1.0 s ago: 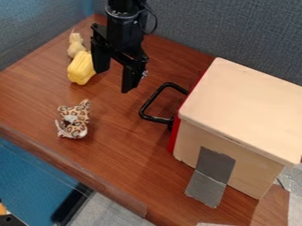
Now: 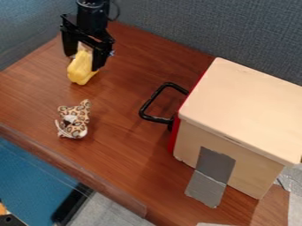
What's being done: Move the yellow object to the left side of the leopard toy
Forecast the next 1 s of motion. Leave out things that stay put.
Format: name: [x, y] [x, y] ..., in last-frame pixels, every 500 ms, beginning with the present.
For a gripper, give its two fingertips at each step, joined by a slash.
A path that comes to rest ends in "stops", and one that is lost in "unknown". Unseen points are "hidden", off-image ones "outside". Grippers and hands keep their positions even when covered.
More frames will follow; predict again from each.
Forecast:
black robot gripper: [70, 55]/[96, 70] [61, 63]/[86, 76] [63, 67]/[86, 78]

